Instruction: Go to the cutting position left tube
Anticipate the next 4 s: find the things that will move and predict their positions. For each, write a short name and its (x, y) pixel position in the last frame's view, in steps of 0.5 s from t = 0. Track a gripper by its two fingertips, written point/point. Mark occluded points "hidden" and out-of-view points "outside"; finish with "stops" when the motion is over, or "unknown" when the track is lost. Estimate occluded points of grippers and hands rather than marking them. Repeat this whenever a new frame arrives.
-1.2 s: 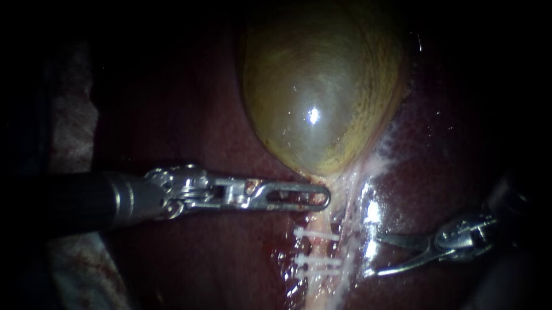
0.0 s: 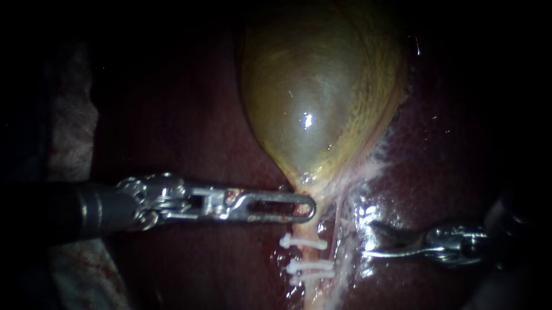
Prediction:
right gripper: (361, 253)/(368, 224) (343, 259)/(352, 232) (323, 265)/(335, 241) (297, 273)/(317, 251) (292, 275)/(308, 253) (286, 274)/(302, 255) (281, 272)/(295, 257) (278, 269)/(289, 261) (278, 263)/(280, 261)

